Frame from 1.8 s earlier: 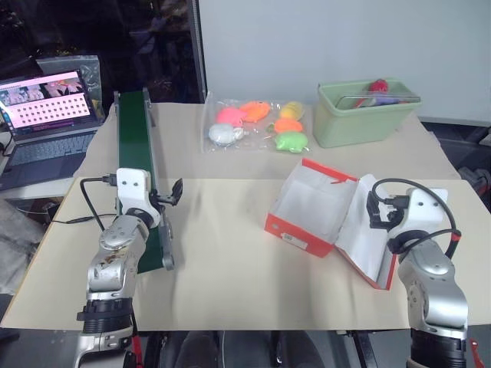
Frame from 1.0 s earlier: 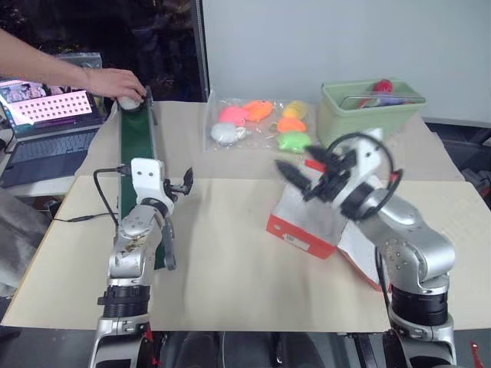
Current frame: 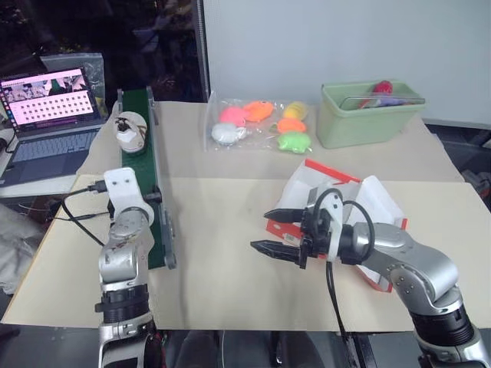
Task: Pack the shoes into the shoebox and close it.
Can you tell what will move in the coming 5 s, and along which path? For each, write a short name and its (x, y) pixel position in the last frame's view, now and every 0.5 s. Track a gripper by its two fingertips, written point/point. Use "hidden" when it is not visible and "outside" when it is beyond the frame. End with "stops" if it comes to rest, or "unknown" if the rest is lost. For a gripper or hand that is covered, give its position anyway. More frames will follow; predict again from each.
white sneaker with brown logo: (131, 133) (131, 154) (131, 168) (158, 149) (220, 113) (255, 121) (266, 121) (298, 123) (330, 125) (336, 155) (337, 194)
left gripper: (113, 180)/(154, 179) (113, 179)/(154, 177) (116, 180)/(150, 179) (143, 159)/(173, 161) (202, 129)/(232, 138) (238, 134)/(265, 149) (241, 138)/(268, 155) (238, 151)/(262, 175) (235, 165)/(257, 195) (245, 176)/(263, 210) (255, 181)/(272, 218)
right gripper: (250, 243)/(264, 215) (249, 239)/(265, 212) (249, 233)/(265, 206) (250, 201)/(263, 188) (257, 142)/(261, 158) (259, 117)/(260, 146) (257, 122)/(261, 144) (287, 125)/(291, 144) (316, 128)/(321, 144) (322, 156)/(327, 166) (319, 193)/(326, 195)

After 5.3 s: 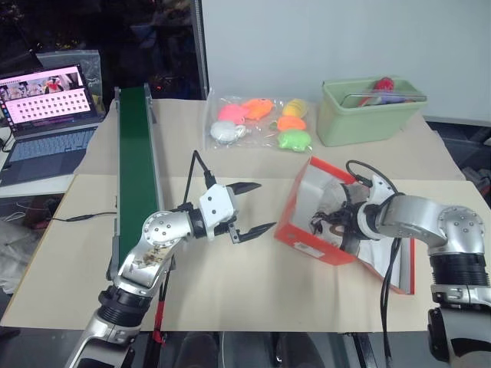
white sneaker with brown logo: (338, 217) (334, 217) (331, 218) (328, 218) stops
white sneaker with brown logo: hidden hidden hidden (134, 89) (134, 109) (134, 129) (133, 153) (135, 175) (137, 182) (130, 179) (129, 202)
left gripper: (262, 185)/(277, 222) (211, 184)/(235, 209) (149, 184)/(184, 194) (102, 184)/(145, 182) (106, 176)/(149, 174) (110, 169)/(153, 166) (112, 168)/(153, 165) (116, 174)/(151, 171) (121, 177)/(147, 171) (112, 155)/(139, 151) (113, 178)/(141, 174)
right gripper: (318, 215)/(326, 212) (298, 219)/(309, 204) (270, 225)/(283, 203) (245, 228)/(261, 202) (244, 228)/(261, 201) (244, 227)/(261, 201) (243, 226)/(261, 200) (242, 224)/(260, 199) (244, 219)/(263, 195) (247, 203)/(269, 184) (253, 193)/(275, 177)

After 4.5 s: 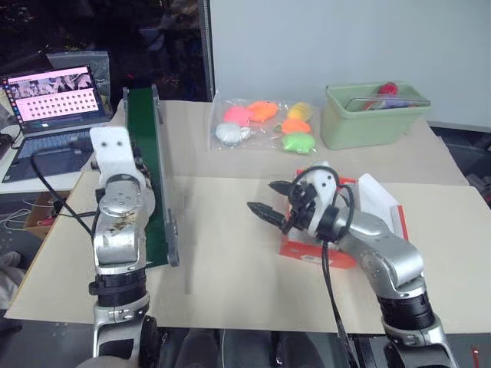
white sneaker with brown logo: (130, 179) (129, 202) (128, 225) (128, 244) (129, 244) (149, 212) (180, 164) (210, 115) (247, 115) (254, 113) (254, 116)
left gripper: (112, 155)/(139, 151) (113, 178)/(141, 174) (115, 201)/(142, 197) (115, 218)/(144, 215) (112, 215)/(147, 212) (131, 179)/(164, 176) (163, 126)/(188, 122) (195, 74)/(213, 68) (232, 76)/(249, 66) (240, 72)/(259, 62) (236, 76)/(259, 67)
right gripper: (247, 203)/(269, 184) (253, 193)/(275, 177) (259, 183)/(281, 171) (264, 174)/(286, 164) (266, 166)/(289, 158) (256, 161)/(280, 155) (239, 156)/(264, 153) (222, 152)/(249, 150) (224, 149)/(249, 140) (237, 141)/(253, 135) (239, 138)/(254, 133)

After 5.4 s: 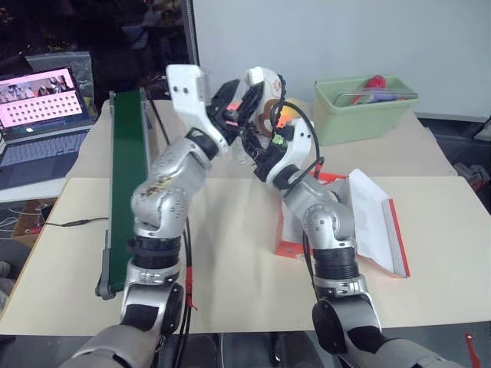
white sneaker with brown logo: (328, 219) (328, 219) (328, 219) (328, 219) (331, 220) (333, 221) (333, 220) (340, 222) (333, 220) (333, 219) (335, 217)
white sneaker with brown logo: (259, 116) (286, 134) (304, 143) (313, 190) (318, 212) (304, 215) (304, 218) (309, 220) (303, 218) stops
red shoebox with hinged lid: (341, 221) (341, 221) (341, 221) (341, 221) (341, 221) (343, 221) (346, 220) (353, 223) (347, 220) (344, 217) (343, 214)
left gripper: (238, 79)/(264, 81) (192, 149)/(209, 162) (226, 173)/(240, 189) (233, 173)/(248, 189) (234, 175)/(250, 191) (232, 174)/(249, 189) (232, 173)/(249, 189) (233, 178)/(249, 195) (244, 194)/(256, 214) (249, 194)/(260, 214) (251, 191)/(261, 211)
right gripper: (242, 136)/(255, 133) (278, 159)/(288, 152) (288, 165)/(298, 157) (296, 205)/(305, 195) (312, 228)/(318, 217) (294, 232)/(300, 218) (298, 207)/(307, 199) (332, 199)/(338, 195) (379, 264)/(384, 264) (378, 273)/(384, 272) (378, 251)/(383, 249)

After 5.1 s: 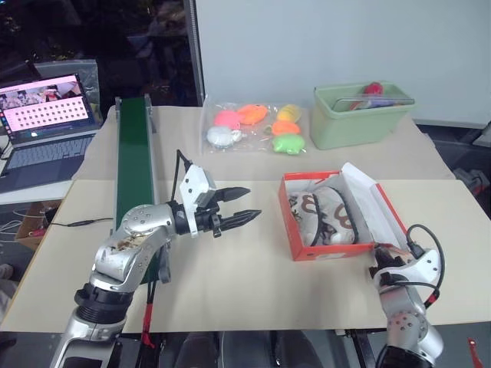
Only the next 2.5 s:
red shoebox with hinged lid: (343, 213) (347, 209) (320, 213) stops
left gripper: (251, 190)/(262, 211) (250, 190)/(261, 210) (248, 190)/(260, 211) (246, 190)/(259, 211) (228, 179)/(243, 197) (153, 153)/(179, 156)
right gripper: (377, 246)/(383, 245) (381, 226)/(385, 225) (317, 214)/(321, 211) (286, 197)/(290, 194) (301, 192)/(305, 190) (369, 158)/(374, 157)

